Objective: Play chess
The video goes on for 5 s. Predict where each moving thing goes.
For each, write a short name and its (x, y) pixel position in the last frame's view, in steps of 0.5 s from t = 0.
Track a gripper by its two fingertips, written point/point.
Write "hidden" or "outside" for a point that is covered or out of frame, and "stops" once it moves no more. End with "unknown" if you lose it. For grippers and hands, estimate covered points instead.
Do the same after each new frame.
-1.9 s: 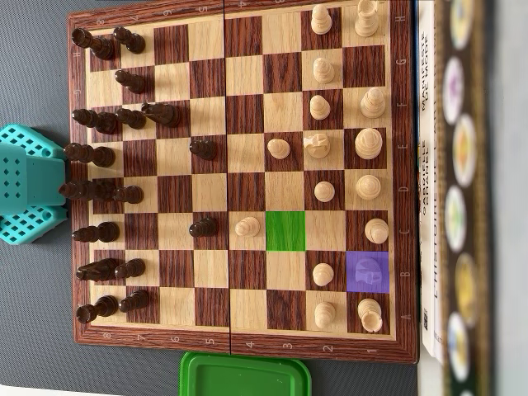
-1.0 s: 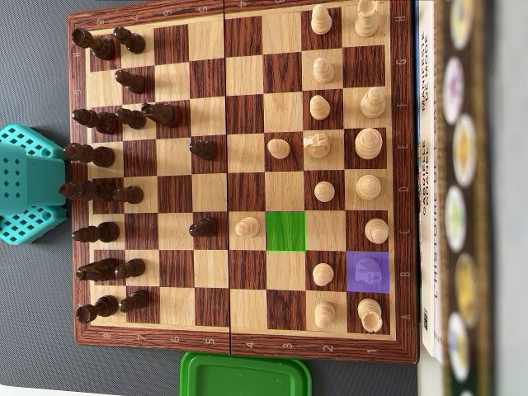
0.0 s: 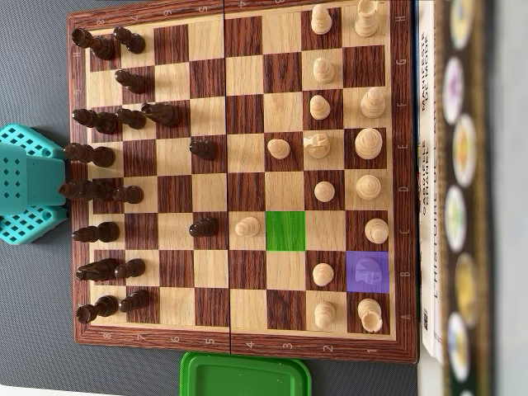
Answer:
gripper: outside outside outside outside outside (152, 144)/(151, 152) (172, 160)/(172, 166) (162, 161)/(162, 168) (212, 171)/(211, 195) (283, 185)/(280, 211) (302, 237)/(298, 265)

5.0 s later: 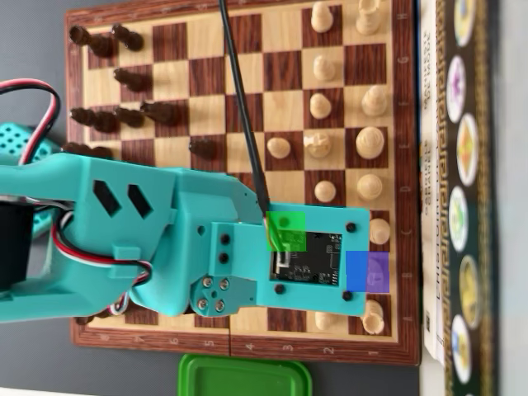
gripper: (302, 237)/(298, 265) (341, 245)/(337, 273) (365, 248)/(362, 274) (377, 255)/(374, 280) (376, 268)/(373, 295) (377, 269)/(374, 295) (377, 269)/(374, 295) (367, 266)/(364, 291) (374, 266)/(371, 291) (378, 265)/(376, 290) (377, 263)/(376, 279)

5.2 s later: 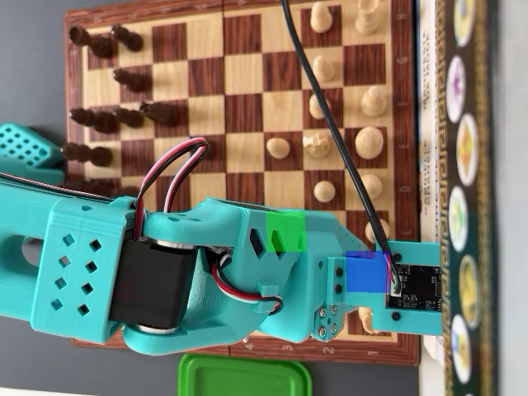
gripper: (376, 265)/(376, 265) (377, 269)/(377, 269) (367, 274)/(367, 274) (352, 285)/(352, 285) (350, 278)/(350, 278) (322, 269)/(322, 269) (283, 246)/(283, 246) (271, 210)/(271, 210) (284, 214)/(284, 214) (283, 226)/(283, 226) (283, 226)/(283, 226)

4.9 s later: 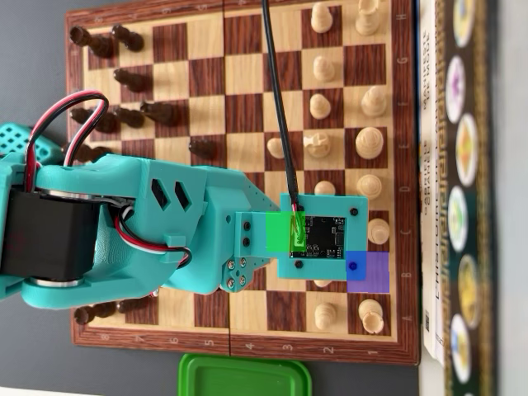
gripper: (283, 226)/(283, 226) (283, 229)/(283, 229) (284, 229)/(283, 233) (284, 229)/(284, 233) (285, 229)/(284, 246) (289, 227)/(288, 245) (250, 226)/(248, 248) (162, 195)/(161, 208) (142, 168)/(142, 179) (189, 171)/(189, 181) (181, 163)/(180, 175)

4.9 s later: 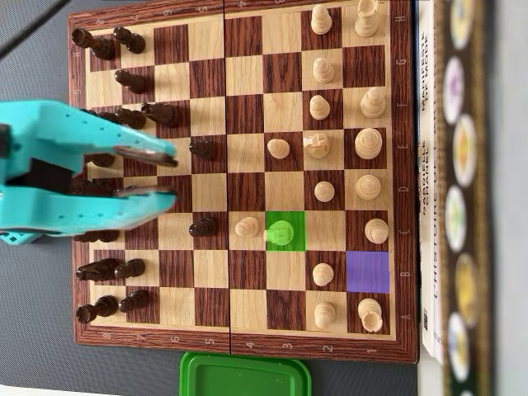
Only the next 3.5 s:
gripper: (196, 166)/(195, 178) (9, 122)/(8, 141) outside outside outside outside stops

